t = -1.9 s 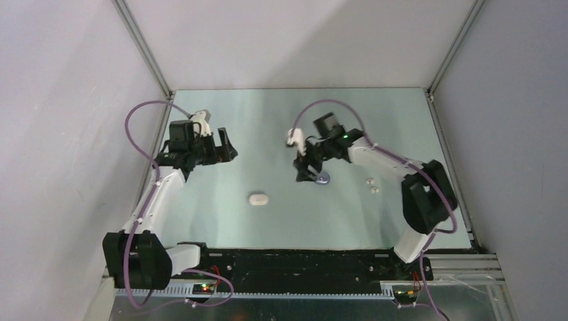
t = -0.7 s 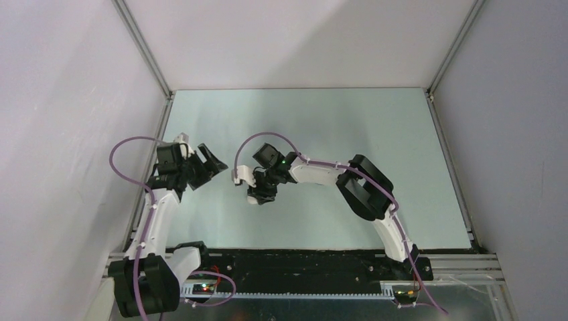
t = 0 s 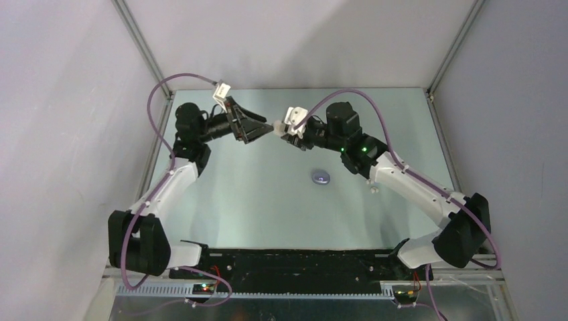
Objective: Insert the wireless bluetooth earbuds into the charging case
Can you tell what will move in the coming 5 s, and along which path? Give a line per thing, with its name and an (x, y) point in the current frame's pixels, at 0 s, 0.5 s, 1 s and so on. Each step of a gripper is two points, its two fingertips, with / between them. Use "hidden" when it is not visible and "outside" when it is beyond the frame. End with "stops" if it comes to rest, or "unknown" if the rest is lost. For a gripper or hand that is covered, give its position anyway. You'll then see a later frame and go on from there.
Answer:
white charging case: (280, 129) (284, 129) (283, 129) (283, 129) (276, 139) (272, 142) (271, 141) (272, 139) (272, 135) stops
robot's left gripper: (267, 119)/(273, 127) (277, 122)/(281, 127) (280, 126)/(282, 127) (281, 126)/(282, 129) (272, 134)/(272, 139) (271, 141)/(271, 146) (272, 138)/(272, 145) (271, 135)/(273, 146) (274, 132)/(275, 142) stops
robot's right gripper: (283, 135)/(286, 124) (281, 136)/(285, 125) (281, 133)/(284, 122) (283, 139)/(290, 117) (284, 147)/(286, 131) (277, 148)/(277, 136) (275, 143)/(275, 142) (277, 140)/(277, 137) stops

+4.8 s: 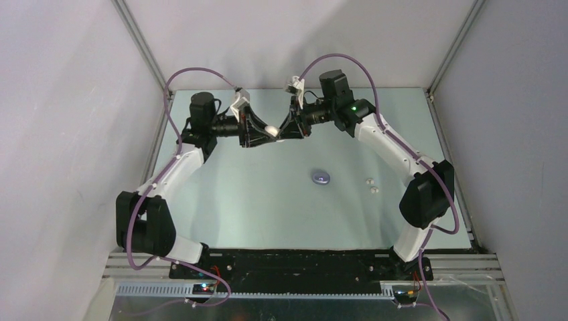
white charging case: (272, 133) (276, 134) (278, 134) (280, 127) (280, 123) (275, 127) (271, 132) (269, 134) stops
robot's left gripper: (276, 133)/(277, 138) (276, 135)/(277, 139) (277, 136)/(277, 140) (279, 129)/(279, 133) (279, 125)/(280, 129) (272, 130)/(273, 133) (268, 136)/(270, 139) stops
robot's right gripper: (277, 136)/(277, 133) (279, 132)/(281, 125) (282, 125)/(286, 118) (286, 119)/(291, 112) (346, 126)/(352, 122) (371, 182)/(372, 176) (374, 184)/(374, 177) (371, 182)/(372, 175) (370, 182)/(372, 175) (371, 182)/(374, 176) (372, 187)/(375, 180)

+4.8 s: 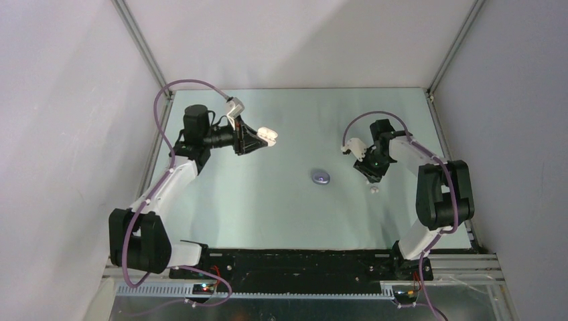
white charging case: (267, 137) (267, 137) (266, 138) (266, 139) (266, 139) (266, 139) (273, 144) (281, 156) (282, 159) (281, 155) (281, 154)
white earbud: (375, 190) (375, 191) (375, 191) (375, 193) (375, 196) (374, 195) (339, 166) (302, 156) (293, 159) (290, 158) (288, 157)
robot's left gripper: (265, 139)/(267, 142) (265, 139)/(267, 142) (265, 140)/(267, 144) (264, 140)/(267, 143) (264, 142)/(266, 145) (264, 142)/(266, 145) (272, 141)/(273, 146) (279, 165)/(277, 170) (282, 155)/(280, 159) stops
robot's right gripper: (371, 181)/(375, 174) (372, 187)/(375, 180) (373, 189)/(376, 182) (373, 189)/(375, 185) (372, 197)/(373, 192) (372, 195)/(372, 194) (335, 146)/(335, 145) (298, 155)/(298, 154) (291, 157)/(291, 157) (288, 152)/(288, 152) (287, 153)/(287, 153)

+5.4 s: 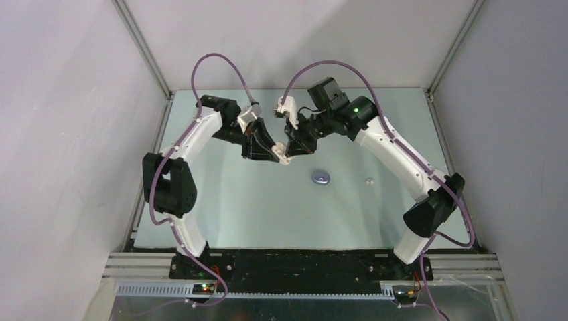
white charging case: (280, 153) (280, 153) (279, 152) (278, 152) (279, 151) (280, 151) (280, 151) (281, 149) (288, 144) (301, 142) (302, 143)
white earbud: (287, 158) (285, 157) (283, 157) (281, 156) (282, 154) (283, 154) (283, 154) (286, 152) (293, 146) (305, 143) (310, 145)
robot's left gripper: (282, 155)/(280, 159) (281, 154)/(279, 158) (279, 153)/(278, 157) (279, 152)/(277, 156) (279, 152)/(277, 156) (279, 152)/(277, 156) (279, 152)/(277, 156) (279, 151)/(277, 155) (278, 125)/(272, 144) (226, 54)/(248, 65) (274, 105)/(288, 115)
robot's right gripper: (286, 154)/(286, 154) (284, 154)/(284, 154) (282, 155)/(283, 152) (283, 155)/(284, 151) (292, 142)/(294, 131) (292, 153)/(295, 145) (289, 155)/(291, 148) (288, 151)/(288, 151) (295, 143)/(295, 143) (312, 133)/(312, 133) (310, 136)/(310, 136)

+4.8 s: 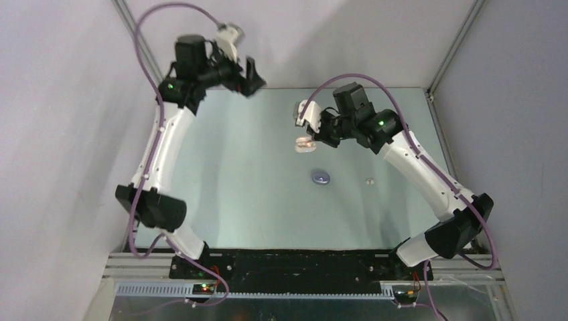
white charging case: (305, 145) (299, 141) (285, 143) stops
white earbud: (310, 145) hidden hidden hidden hidden hidden (289, 143) stops
robot's left gripper: (246, 70)/(266, 82) (279, 117)/(289, 123) (284, 131)/(289, 131) (287, 135)/(289, 134) (286, 136)/(289, 135) (287, 137)/(289, 137) (285, 138)/(286, 137) stops
robot's right gripper: (313, 137)/(313, 137) (307, 131)/(307, 131) (294, 131)/(294, 131) (292, 132)/(292, 132) (291, 131)/(291, 131) (291, 133)/(291, 133) (321, 137)/(322, 126) (363, 173)/(365, 169) (372, 174)/(374, 170) stops

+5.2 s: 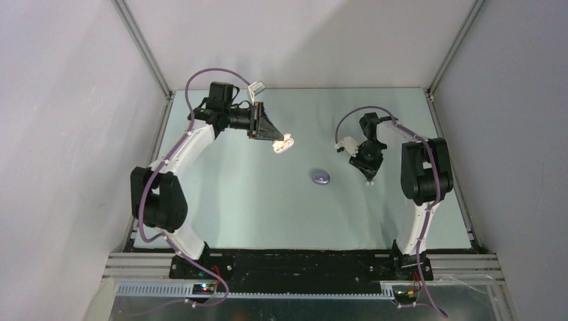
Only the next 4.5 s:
white earbud: (370, 183) (370, 184) (370, 189) (370, 189) (370, 189) (370, 190) (370, 191) (370, 189) (336, 157) hidden
robot's left gripper: (282, 138)/(284, 138) (283, 138)/(284, 137) (283, 138)/(284, 138) (283, 139)/(284, 138) (282, 139)/(284, 138) (282, 139)/(283, 138) (282, 139)/(283, 138) (282, 139)/(283, 138) (285, 140)/(286, 141) (293, 144)/(295, 145)
robot's right gripper: (369, 180)/(371, 175) (369, 182)/(371, 178) (370, 187)/(372, 183) (370, 184)/(372, 180) (371, 184)/(373, 180) (371, 186)/(373, 182) (370, 190)/(372, 186) (370, 188)/(370, 188) (339, 159)/(339, 159) (299, 151)/(299, 151)

